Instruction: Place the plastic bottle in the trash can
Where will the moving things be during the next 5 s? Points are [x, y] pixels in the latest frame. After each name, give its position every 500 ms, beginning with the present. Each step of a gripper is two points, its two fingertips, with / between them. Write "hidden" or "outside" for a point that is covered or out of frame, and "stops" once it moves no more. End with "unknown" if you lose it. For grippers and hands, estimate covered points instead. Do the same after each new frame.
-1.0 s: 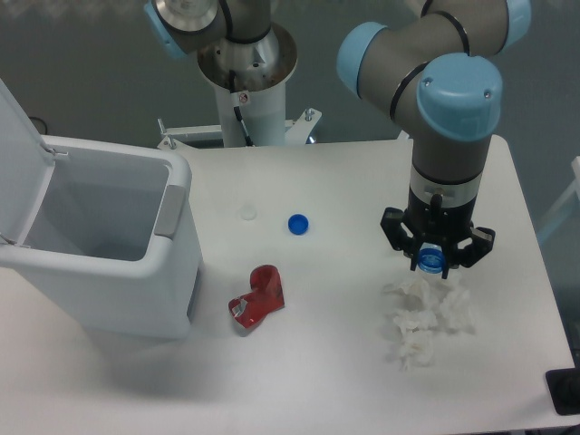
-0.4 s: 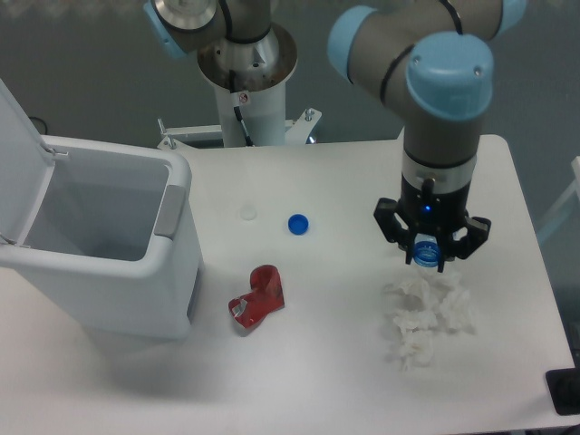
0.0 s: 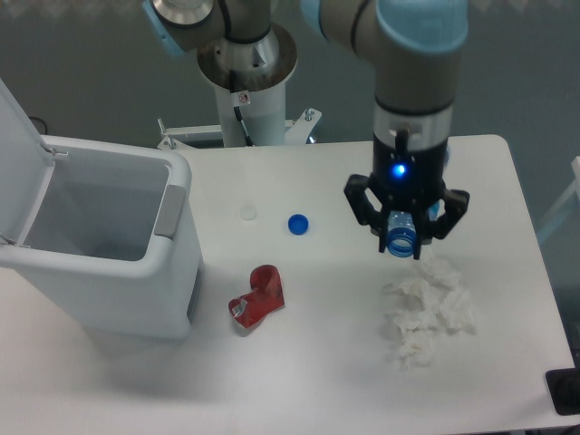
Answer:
blue plastic bottle: [415, 198] [351, 163] [237, 148] [150, 132] [114, 142] [95, 168] [83, 198] [83, 215] [87, 225] [119, 236] [130, 237]
gripper: [402, 250]/[395, 248] [349, 197]/[342, 197] [226, 167]/[219, 166] [114, 132]/[108, 130] [74, 150]/[68, 147] [56, 173]/[49, 170] [34, 221]/[27, 218] [41, 243]/[34, 239] [48, 263]/[35, 256] [77, 263]/[5, 220] [144, 250]/[69, 224]

